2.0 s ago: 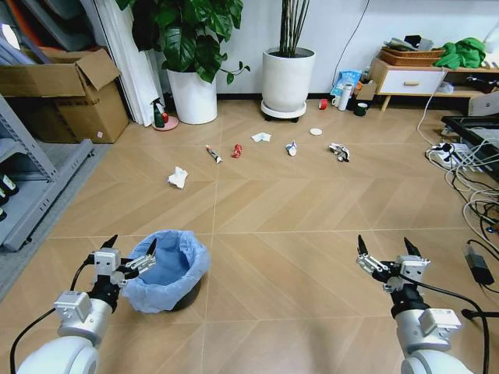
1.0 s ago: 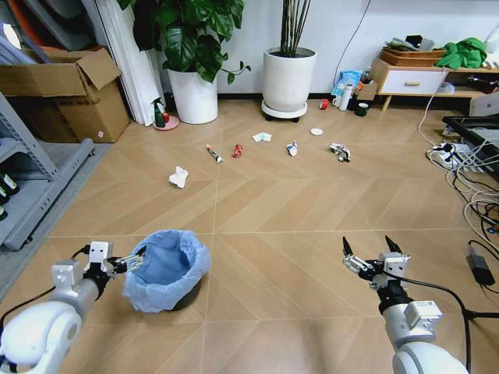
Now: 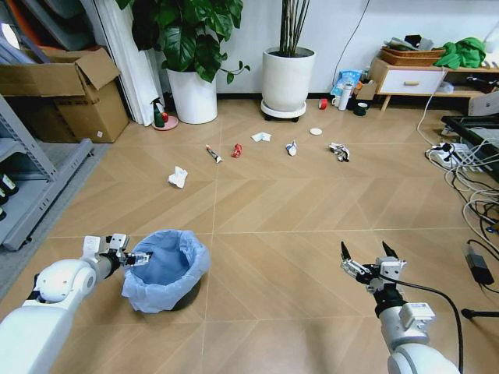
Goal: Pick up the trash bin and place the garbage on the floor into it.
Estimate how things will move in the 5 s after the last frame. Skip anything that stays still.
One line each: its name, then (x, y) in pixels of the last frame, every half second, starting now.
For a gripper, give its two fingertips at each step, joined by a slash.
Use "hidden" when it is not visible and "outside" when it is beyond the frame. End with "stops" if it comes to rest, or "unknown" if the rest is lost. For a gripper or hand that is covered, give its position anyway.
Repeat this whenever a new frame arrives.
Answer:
trash bin with blue liner: (167, 271) (167, 271) (167, 271) (165, 260) (165, 237) (172, 246) (175, 248) (178, 249) (179, 250) stops
crumpled white paper: (179, 178) (179, 178) (179, 178) (179, 178) (179, 178) (179, 178) (183, 183) (191, 189) (204, 198) (219, 212) (234, 232)
toothpaste tube: (214, 154) (214, 154) (214, 154) (214, 154) (214, 154) (214, 154) (219, 158) (227, 163) (239, 170) (253, 180) (269, 194)
crushed red can: (237, 151) (237, 151) (237, 151) (237, 151) (237, 151) (237, 151) (242, 155) (250, 160) (263, 167) (279, 177) (295, 190)
robot's left gripper: (126, 250)/(151, 253) (134, 253)/(148, 255) (143, 254)/(143, 254) (138, 246)/(138, 246) (131, 229)/(132, 229) (138, 234)/(139, 234) (141, 234)/(141, 234) (143, 235)/(143, 235) (144, 237)/(144, 237) stops
robot's right gripper: (379, 243)/(344, 244) (378, 244)/(343, 245) (379, 244)/(344, 245) (387, 239)/(351, 238) (392, 234)/(355, 233) (389, 234)/(353, 233) (385, 235)/(349, 235) (383, 236)/(347, 236) (380, 237)/(344, 237) stops

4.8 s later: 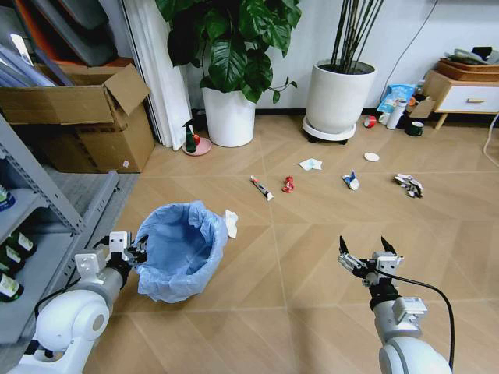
trash bin with blue liner: (181, 252) (181, 253) (182, 254) (182, 255) (186, 254) (177, 256) (172, 259) (175, 258) (175, 257) (176, 258) (180, 263)
crumpled white paper: (228, 224) (243, 244) (253, 267) (257, 284) (258, 288) (258, 288) (258, 288) (256, 286) (257, 274) (267, 265) (272, 203)
toothpaste tube: (262, 189) (279, 203) (290, 219) (294, 231) (296, 233) (296, 233) (296, 233) (296, 233) (296, 233) (296, 233) hidden
crushed red can: (288, 185) (306, 199) (318, 214) (325, 225) stops
robot's left gripper: (146, 237)/(146, 237) (146, 238)/(147, 238) (147, 239)/(147, 239) (147, 240)/(147, 240) (151, 240)/(151, 240) (143, 243)/(143, 243) (137, 245)/(138, 245) (140, 245)/(140, 245) (141, 244)/(141, 244) (141, 244)/(141, 244) (148, 246)/(148, 246)
robot's right gripper: (378, 238)/(343, 238) (377, 239)/(342, 239) (377, 240)/(342, 240) (374, 243)/(339, 243) (340, 242)/(313, 248) (290, 258)/(271, 270) (267, 270)/(249, 283) (260, 281)/(246, 289) (257, 283)/(253, 284) (263, 267)/(263, 267) (267, 205)/(267, 205)

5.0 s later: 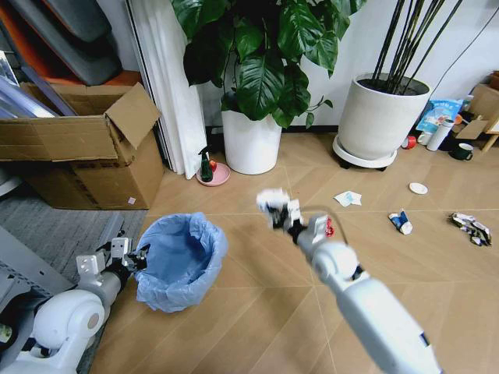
trash bin with blue liner: (180, 263) (184, 263) (184, 262) (184, 260) (185, 258) (187, 258) (190, 260) (191, 262) (191, 264) (193, 266) (194, 268)
crumpled white paper: (272, 203) (212, 164) (168, 210) (178, 233) (188, 256) (194, 267) (197, 269) (198, 271) (198, 273) (199, 274) (200, 276)
toothpaste tube: hidden hidden (296, 233) hidden hidden hidden (278, 234) (265, 234) (253, 235) (246, 235) (246, 238)
crushed red can: (327, 228) hidden (327, 228) (327, 228) (327, 228) (321, 228) (310, 228) (296, 229) (284, 229) (278, 229) (278, 233)
robot's left gripper: (148, 246)/(148, 246) (154, 246)/(155, 246) (155, 244)/(156, 244) (154, 240)/(154, 240) (153, 240)/(153, 240) (155, 241)/(155, 241) (159, 243)/(159, 243) (159, 245)/(159, 245) (160, 246)/(160, 246) stops
robot's right gripper: (267, 205)/(267, 205) (210, 168)/(210, 168) (165, 221)/(165, 221) (175, 231)/(165, 240) (235, 189)/(210, 201) (281, 200)/(256, 209) (291, 205)/(266, 213) (306, 208)/(281, 215) (326, 207)/(300, 213) (330, 211)/(304, 216) (334, 215)/(308, 219)

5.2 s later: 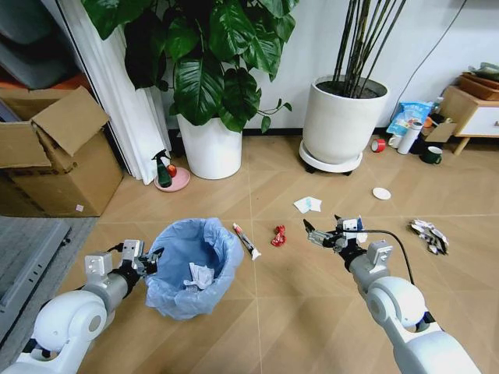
trash bin with blue liner: (194, 268) (194, 268) (194, 268) (192, 267) (189, 266) (186, 266) (184, 263) (184, 261) (185, 261) (187, 262) (190, 265)
crumpled white paper: (200, 277) (200, 277) (200, 277) (199, 277) (196, 276) (193, 276) (191, 273) (191, 271) (192, 271) (194, 272) (196, 275)
toothpaste tube: (246, 242) (248, 260) (249, 282) (249, 304) (249, 320) (249, 319) (249, 319) (249, 319) (248, 319) (248, 298) (252, 243)
crushed red can: (279, 236) (282, 254) (285, 273) (288, 295) (289, 310) stops
robot's left gripper: (162, 250)/(162, 250) (162, 250)/(162, 250) (162, 250)/(162, 250) (161, 251)/(161, 251) (158, 250)/(158, 250) (154, 250)/(154, 250) (152, 248)/(152, 248) stops
robot's right gripper: (333, 216)/(306, 221) (330, 218)/(304, 222) (330, 219)/(304, 223) (330, 221)/(304, 225) (314, 234)/(290, 244) (276, 275)/(258, 294) (252, 293)/(235, 311) (243, 302)/(225, 320) (245, 308)/(233, 318) (240, 314)/(237, 316) (242, 284)/(242, 284)

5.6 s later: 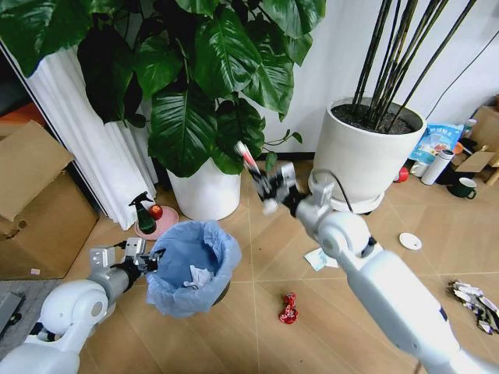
toothpaste tube: (257, 178) (201, 183) (197, 219) (200, 261) (196, 258) (196, 257) (197, 259) (197, 260) stops
crushed red can: (289, 309) (289, 309) (289, 309) (289, 309) (289, 309) (289, 309) (289, 309) (289, 309) (289, 309) (287, 309) (291, 292)
robot's left gripper: (161, 249)/(161, 249) (172, 251)/(172, 251) (174, 248)/(174, 248) (172, 247)/(172, 247) (168, 245)/(168, 245) (166, 245)/(166, 245) (167, 246)/(168, 246) (168, 247)/(168, 247) stops
robot's right gripper: (256, 185)/(256, 185) (196, 170)/(196, 170) (189, 206)/(187, 208) (196, 205)/(181, 217) (273, 200)/(250, 214) (311, 250)/(291, 263) (312, 286)/(294, 302) (305, 295)/(288, 312) (297, 295)/(281, 310) (288, 299)/(280, 306) (291, 296)/(282, 302)

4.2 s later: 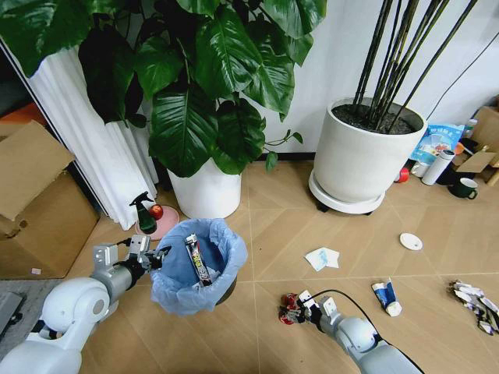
trash bin with blue liner: (199, 266) (200, 266) (200, 268) (203, 270) (211, 269) (217, 265) (215, 264) (211, 263) stops
crumpled white paper: (206, 278) (207, 278) (207, 280) (210, 282) (217, 281) (223, 277) (221, 276) (217, 275) stops
toothpaste tube: (198, 261) (199, 261) (200, 263) (203, 265) (210, 264) (216, 261) (214, 259) (210, 258) stops
crushed red can: (289, 309) (285, 310) (294, 280) (286, 235) (245, 212) (217, 233) (222, 269) (221, 276) stops
robot's left gripper: (169, 248)/(169, 248) (169, 248)/(169, 248) (170, 249)/(170, 249) (174, 251)/(174, 251) (182, 251)/(182, 251) (189, 246)/(189, 246) (188, 244)/(188, 244) (181, 244)/(181, 244) stops
robot's right gripper: (294, 296)/(281, 308) (288, 299)/(280, 306) (294, 285)/(286, 290) (296, 215)/(287, 220) (256, 187)/(246, 194) (217, 214)/(208, 224) (224, 212)/(205, 234) (276, 194)/(253, 206) (320, 225)/(299, 229) (333, 255)/(312, 256) (332, 262)/(312, 260)

